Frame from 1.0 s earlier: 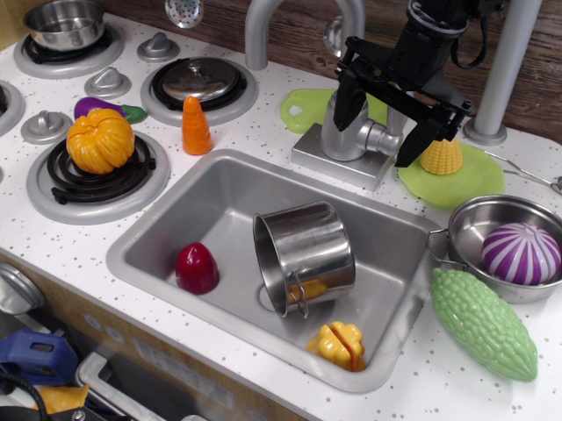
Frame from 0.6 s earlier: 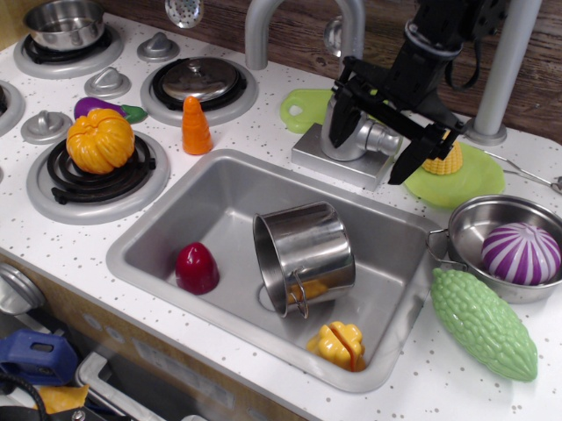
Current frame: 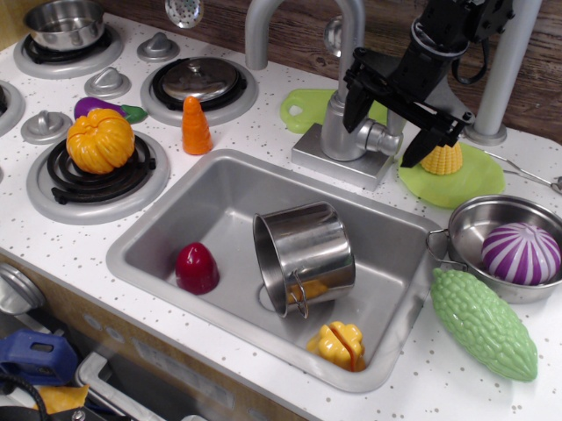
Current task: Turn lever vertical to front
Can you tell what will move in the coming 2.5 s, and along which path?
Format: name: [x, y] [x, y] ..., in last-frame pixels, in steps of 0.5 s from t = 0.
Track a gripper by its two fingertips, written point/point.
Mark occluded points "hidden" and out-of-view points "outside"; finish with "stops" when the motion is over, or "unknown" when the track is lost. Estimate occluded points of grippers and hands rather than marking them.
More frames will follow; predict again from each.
gray faucet lever: [398, 113] [398, 113] [398, 113] [396, 115] [388, 135] [380, 154]
black robot gripper: [349, 132]/[405, 168] [357, 96]/[411, 132] [370, 85]/[420, 118] [381, 99]/[413, 118] [371, 130]/[400, 145] [359, 159]/[389, 172]

